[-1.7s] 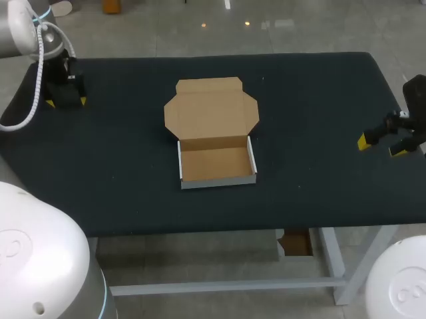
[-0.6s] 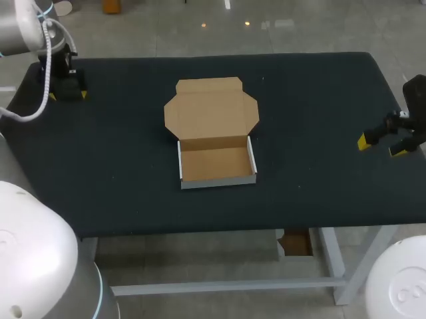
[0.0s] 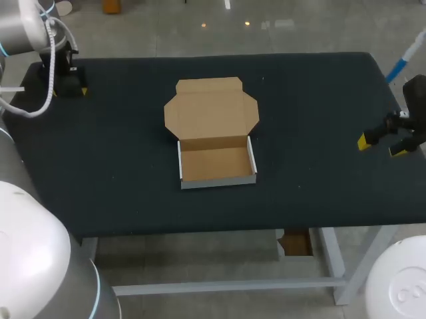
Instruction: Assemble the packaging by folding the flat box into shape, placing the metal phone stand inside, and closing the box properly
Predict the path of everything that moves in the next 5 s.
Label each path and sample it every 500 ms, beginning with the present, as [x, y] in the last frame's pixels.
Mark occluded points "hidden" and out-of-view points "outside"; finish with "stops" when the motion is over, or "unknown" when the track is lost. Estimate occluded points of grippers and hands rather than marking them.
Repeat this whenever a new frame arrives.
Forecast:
black metal phone stand: [69, 80] [69, 80] [69, 80] [69, 80] [69, 80] [69, 80] [69, 80] [67, 83] [64, 85] [58, 84] [51, 83]
robot's left gripper: [69, 89] [70, 86] [69, 84] [70, 83] [70, 81] [71, 80] [71, 79] [68, 80] [64, 79] [58, 78] [51, 82]

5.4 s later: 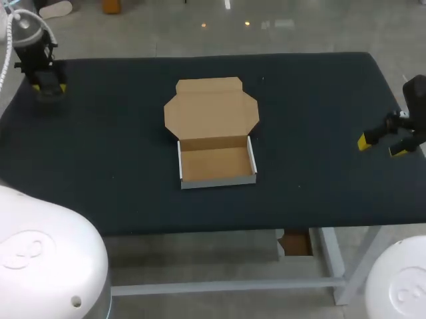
black metal phone stand: [49, 88] [50, 85] [49, 86] [53, 89] [59, 92] [60, 94] [70, 99] [79, 105] [90, 111] [104, 118] [117, 125]
robot's left gripper: [51, 86] [52, 85] [51, 86] [55, 87] [62, 89] [63, 90] [65, 93] [78, 97] [92, 106] [104, 112] [121, 119]
robot's right gripper: [381, 148] [381, 148] [381, 148] [381, 148] [381, 148] [381, 148] [381, 148] [381, 148] [380, 145] [377, 157] [377, 156]

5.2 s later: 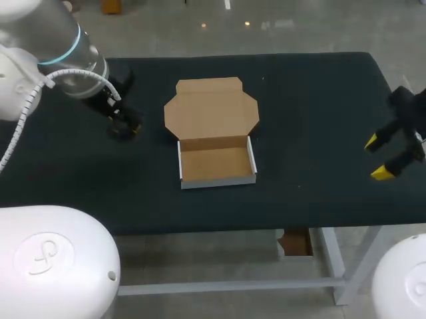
black metal phone stand: [122, 128] [127, 131] [131, 135] [136, 135] [144, 136] [162, 140] [181, 143] [190, 143] [193, 144] [201, 147] [212, 149]
robot's left gripper: [125, 121] [131, 126] [135, 129] [137, 129] [147, 129] [166, 134] [183, 137] [192, 137] [193, 137] [203, 143] [214, 143]
robot's right gripper: [375, 159] [363, 155] [360, 152] [345, 149] stops

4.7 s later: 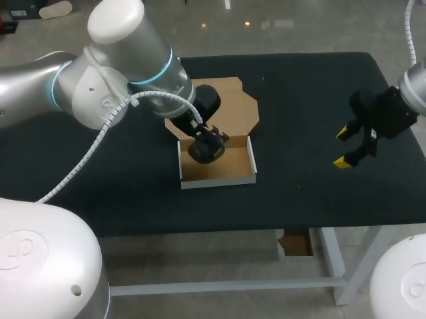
black metal phone stand: [206, 149] [214, 150] [214, 152] [215, 157] [215, 162] stops
robot's left gripper: [208, 143] [216, 143] [215, 147] [217, 152] [218, 155] [217, 157] [217, 157] [218, 155] [219, 154] [217, 155] [217, 158]

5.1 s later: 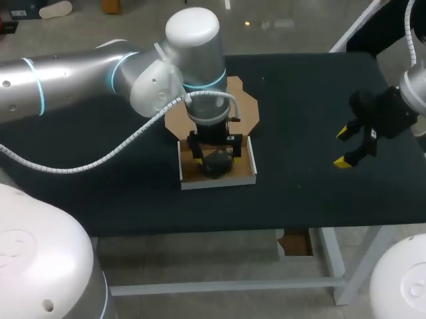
black metal phone stand: [216, 164] [217, 165] [216, 166] [216, 167] [217, 172] [216, 179] stops
cardboard mailer box: [213, 133] [213, 133] [213, 133] [217, 134] [218, 138] [216, 144] stops
robot's left gripper: [218, 158] [218, 167] [219, 174] [223, 180] [224, 185] [222, 192] [223, 189] [218, 170] [193, 153] [180, 145] [180, 141]

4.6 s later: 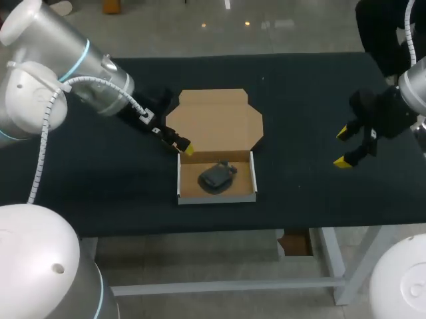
robot's left gripper: [179, 145] [179, 138] [156, 127] [150, 122] [156, 119] [164, 119] [173, 122] [179, 123] [181, 123] stops
robot's right gripper: [342, 148] [342, 147] [336, 133] [326, 116] [315, 102] [304, 95] [297, 93] [292, 92] [286, 91] stops

